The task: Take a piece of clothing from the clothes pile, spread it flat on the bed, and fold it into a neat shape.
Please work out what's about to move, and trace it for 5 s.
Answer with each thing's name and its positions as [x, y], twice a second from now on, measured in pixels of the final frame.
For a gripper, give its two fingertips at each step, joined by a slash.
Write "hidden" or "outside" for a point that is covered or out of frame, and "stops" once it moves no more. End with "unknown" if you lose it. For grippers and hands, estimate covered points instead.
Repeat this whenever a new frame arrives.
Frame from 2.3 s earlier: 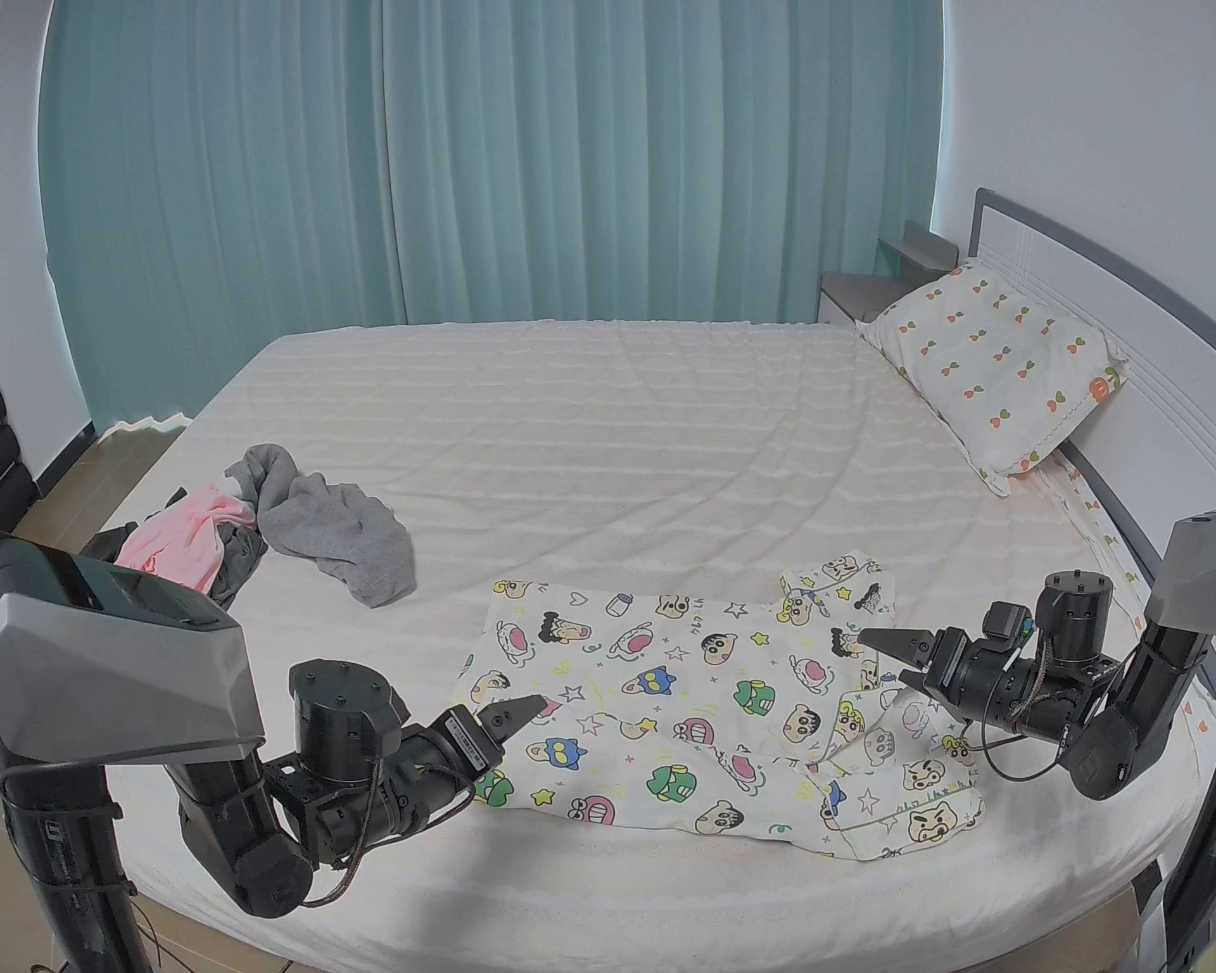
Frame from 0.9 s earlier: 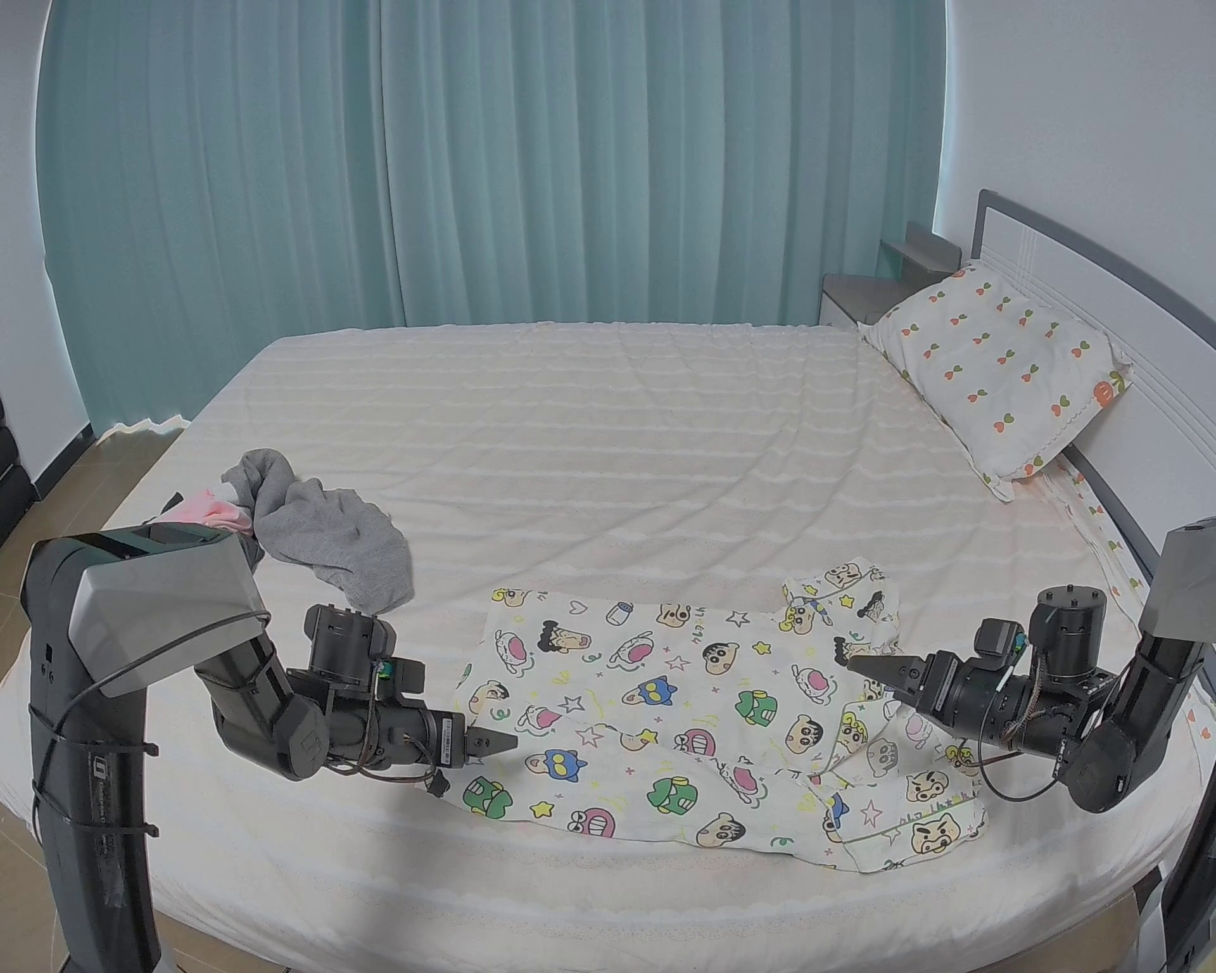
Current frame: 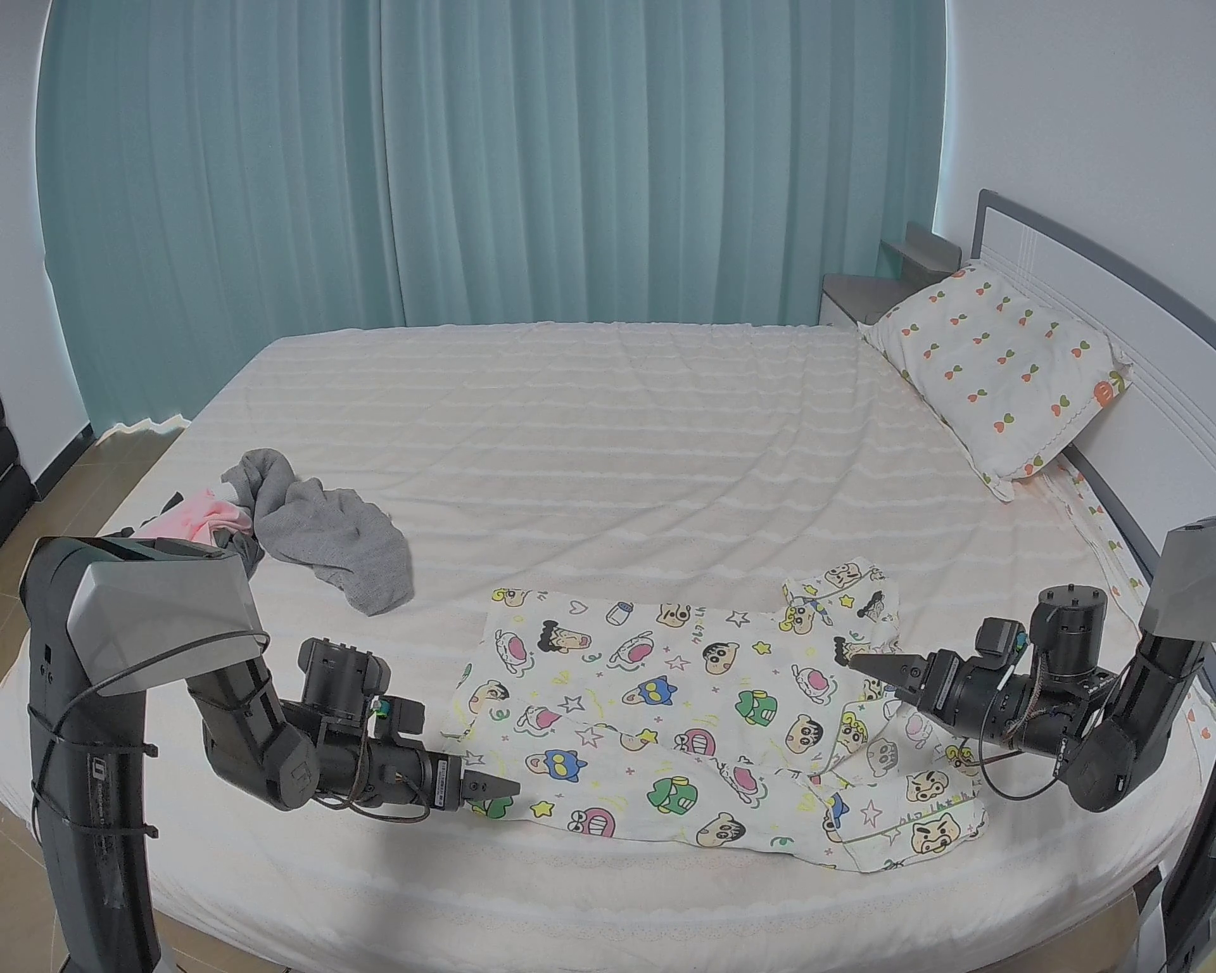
robot's left gripper: [448, 775]/[514, 787] [421, 803]/[483, 837] [417, 739]/[483, 759] [461, 707]/[529, 727] [473, 706]/[541, 726] [495, 712]/[513, 716] [481, 709]/[484, 710] [465, 718]/[469, 719] stops
robot's right gripper: [854, 661]/[898, 692] [855, 661]/[898, 692] [854, 662]/[898, 692] [853, 666]/[897, 695] [851, 667]/[895, 696] [847, 675]/[893, 702] [846, 677]/[892, 704] [878, 672]/[925, 694] [916, 746]/[968, 747] [918, 759]/[965, 760] [924, 775]/[932, 775]

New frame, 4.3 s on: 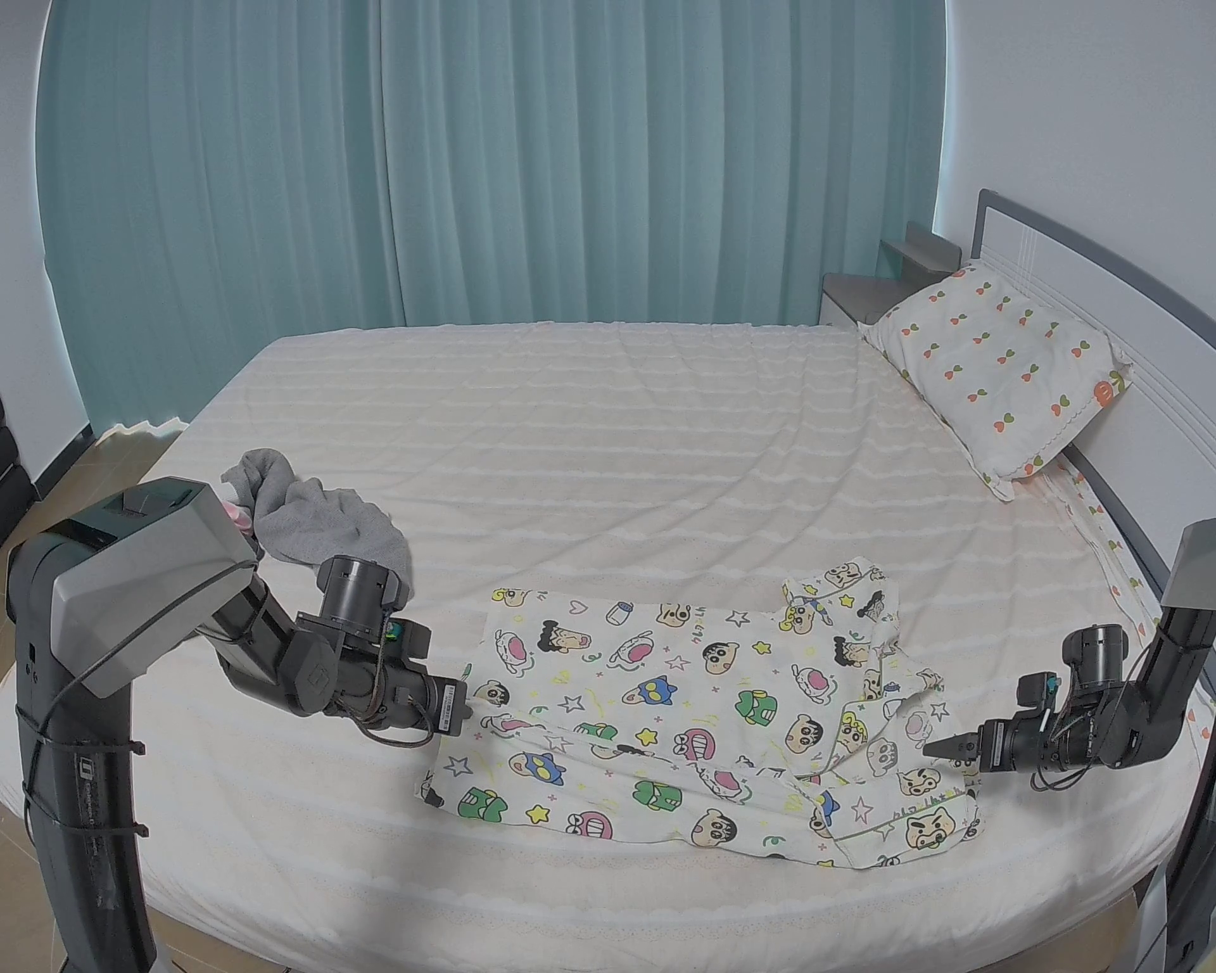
robot's left gripper: [464, 711]/[467, 711] [465, 712]/[469, 712] [466, 713]/[469, 714] [460, 707]/[463, 707] [453, 712]/[457, 713] [448, 714]/[451, 714] [441, 719]/[444, 719] [415, 707]/[487, 703] [430, 655]/[503, 635] [436, 625]/[510, 612] [468, 625]/[538, 613]
robot's right gripper: [924, 751]/[974, 752] [914, 772]/[953, 769] [925, 775]/[927, 775] [939, 734]/[941, 734] [930, 702]/[931, 702] [922, 696]/[924, 697] [914, 695]/[916, 695] [893, 695]/[938, 696] [909, 659]/[952, 669] [902, 666]/[945, 675] [897, 673]/[942, 681]

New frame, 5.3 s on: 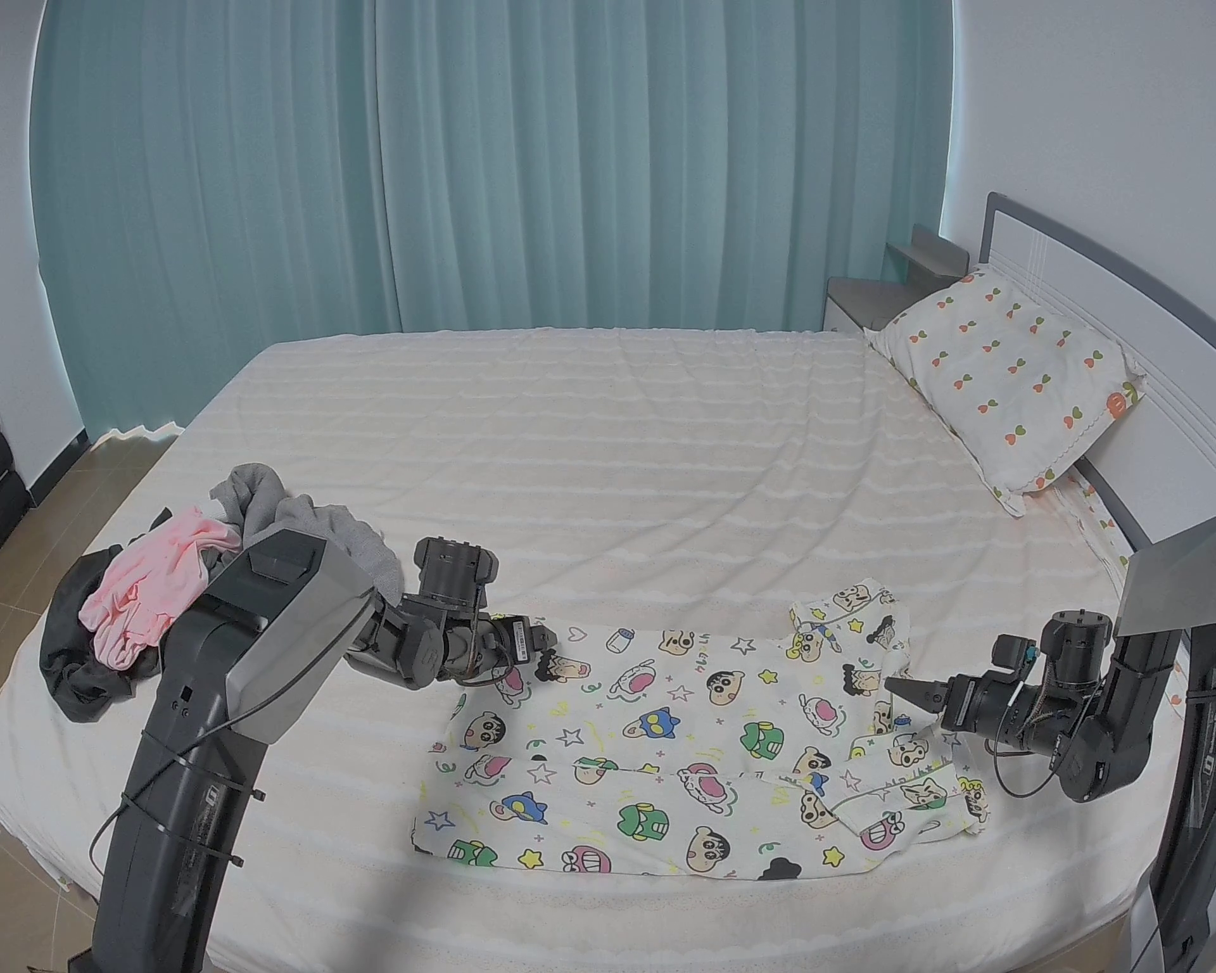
white cartoon-print shirt: [705, 745] [705, 745] [705, 744] [705, 743] [705, 743] [705, 741] [705, 736] [706, 735] [704, 749] [701, 772] [701, 781]
robot's left gripper: [481, 649]/[550, 639] [510, 632]/[513, 631] [504, 620]/[507, 619] [500, 618]/[504, 618] [500, 623]/[503, 622] [494, 609]/[497, 609] [486, 597]/[489, 597] [483, 592]/[487, 592] [477, 616]/[481, 615] [465, 670]/[469, 669] [462, 709]/[466, 709]
robot's right gripper: [889, 681]/[934, 687] [888, 670]/[934, 679] [883, 597]/[931, 618] [866, 601]/[918, 623] [870, 622]/[878, 627] [877, 597]/[879, 599] [896, 585]/[897, 587] [908, 584]/[909, 585] [914, 624]/[915, 625] [915, 686]/[916, 686] [917, 729]/[919, 729]

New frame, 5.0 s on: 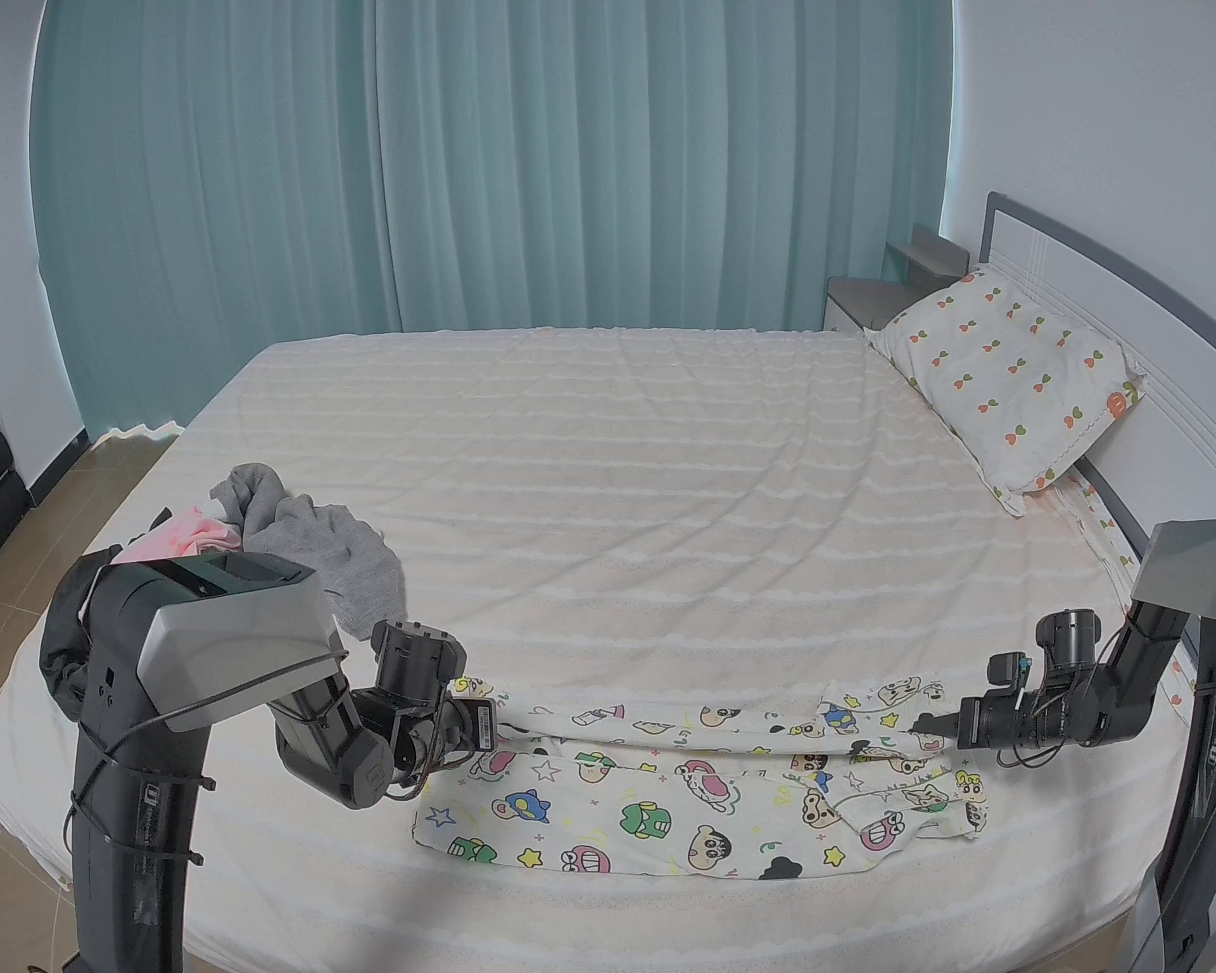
robot's left gripper: [462, 709]/[466, 709] [451, 732]/[468, 733] [409, 719]/[490, 720] [364, 719]/[438, 698] [388, 709]/[435, 653] [432, 745]/[486, 696] [438, 757]/[492, 710] [421, 771]/[483, 723] [424, 694]/[492, 646] [435, 711]/[510, 688] [451, 720]/[519, 701]
robot's right gripper: [917, 729]/[919, 729] [915, 747]/[925, 746] [911, 750]/[960, 746] [949, 715]/[1001, 713] [906, 671]/[958, 685] [880, 713]/[934, 729] [896, 731]/[951, 749] [869, 694]/[924, 718] [856, 699]/[905, 726] [853, 708]/[903, 734] [851, 710]/[901, 735]

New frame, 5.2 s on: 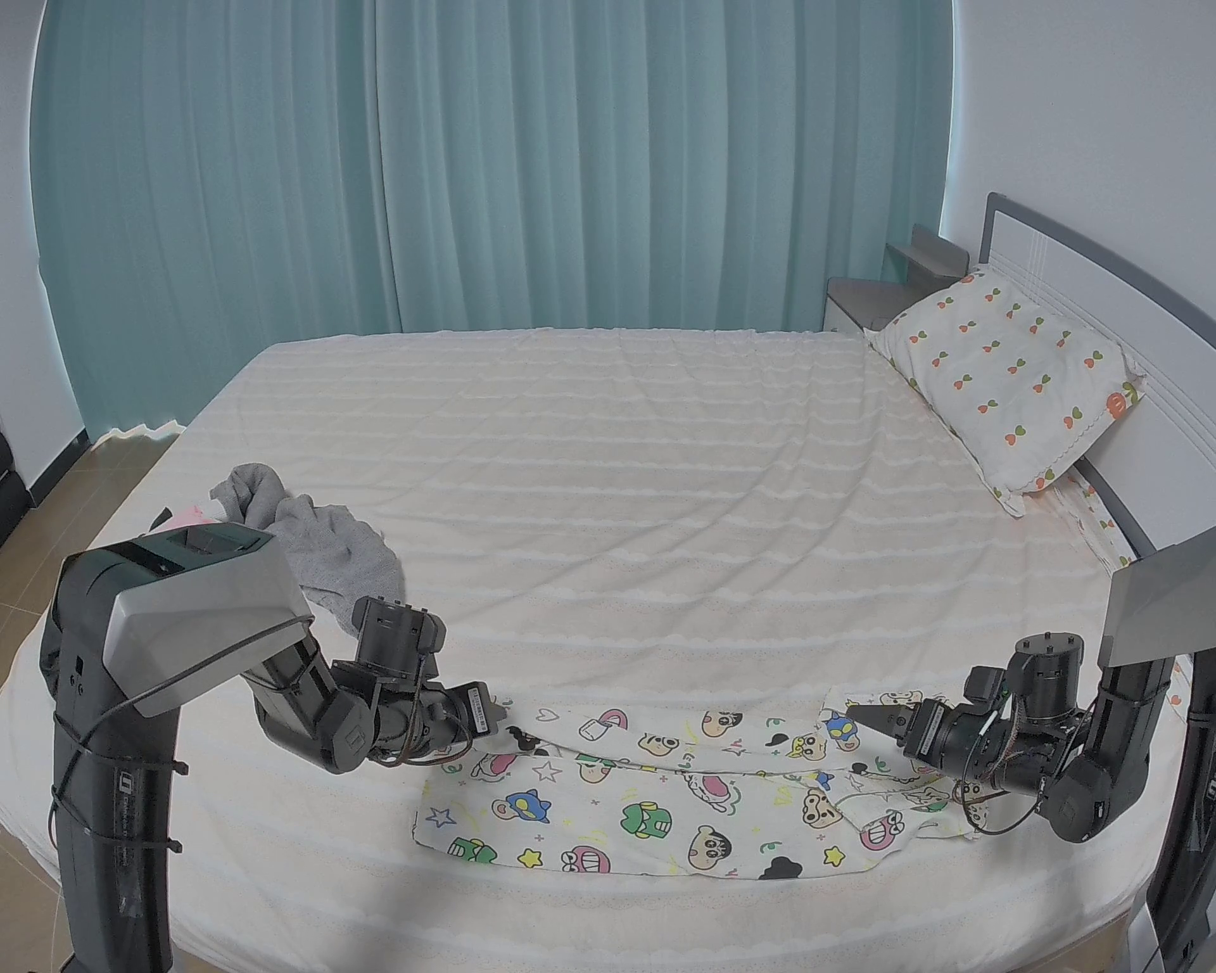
white cartoon-print shirt: [701, 785] [697, 781] [690, 776] [693, 779] [696, 785] [697, 787] [697, 787] [697, 787] [697, 787] [677, 782] [642, 775]
robot's left gripper: [473, 721]/[492, 715] [476, 684]/[480, 683] [482, 621]/[485, 620] [460, 689]/[463, 689] [459, 730]/[462, 730] [407, 746]/[483, 752] [403, 750]/[485, 747] [436, 749]/[518, 747] [474, 760]/[495, 760] [463, 754]/[468, 754] [395, 723]/[399, 722]

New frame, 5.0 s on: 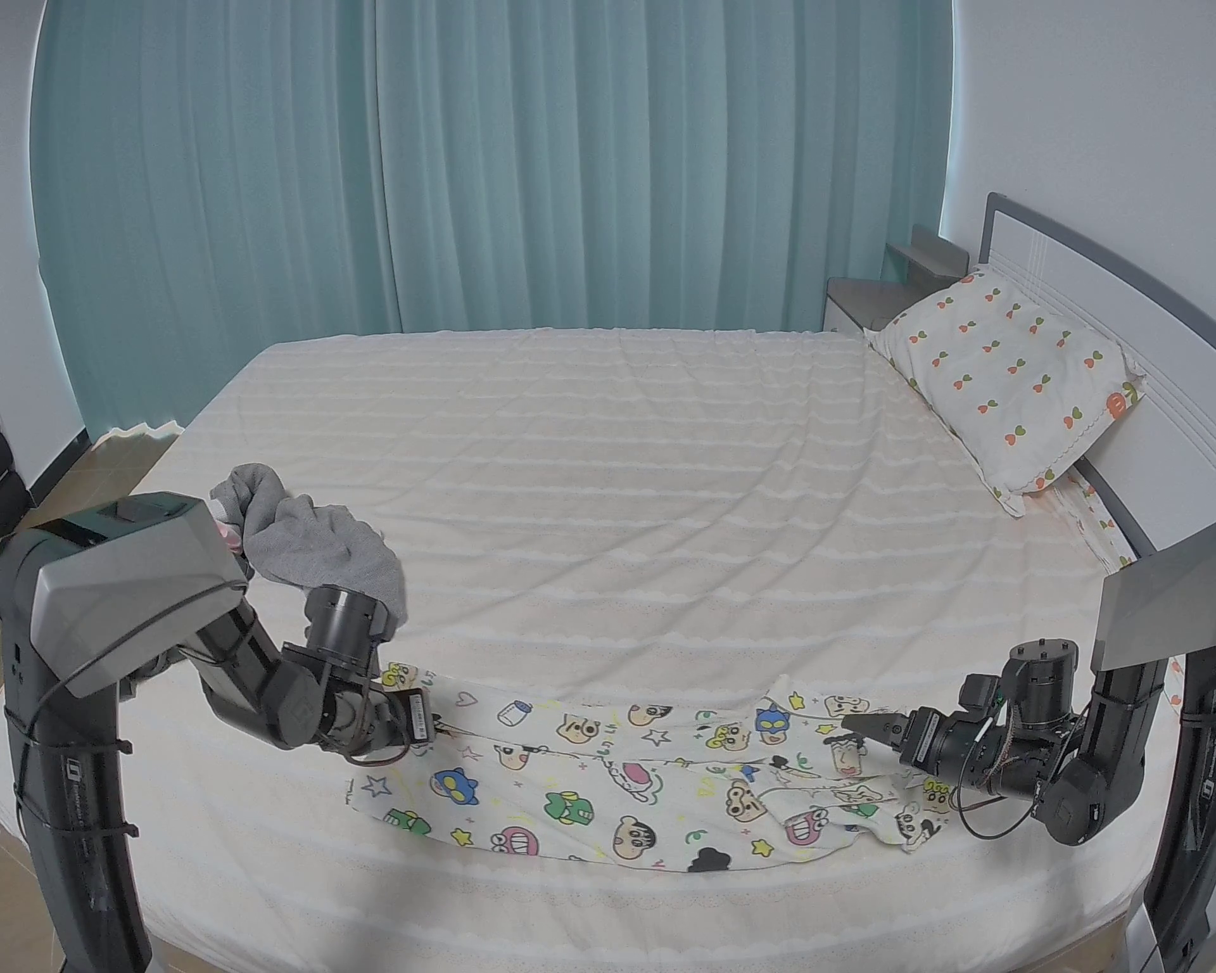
white cartoon-print shirt: [642, 775] [555, 762] [526, 754] [632, 756] [661, 758] [663, 770] [663, 775] [671, 769] [689, 758] [708, 756] [726, 754]
robot's left gripper: [395, 723]/[399, 722] [305, 690]/[309, 688] [333, 663]/[338, 661] [598, 639]/[604, 638] [662, 645]/[678, 643] [639, 613]/[750, 578] [521, 687]/[614, 637] [463, 716]/[531, 659] [457, 741]/[523, 685] [448, 733]/[511, 675] [447, 728]/[508, 671]
robot's right gripper: [847, 720]/[896, 744] [849, 712]/[898, 737] [850, 712]/[898, 737] [849, 713]/[898, 739] [848, 714]/[896, 740] [849, 713]/[898, 738] [829, 721]/[881, 743] [742, 780]/[817, 787] [717, 775]/[797, 779] [706, 776]/[794, 776] [688, 773]/[780, 772]

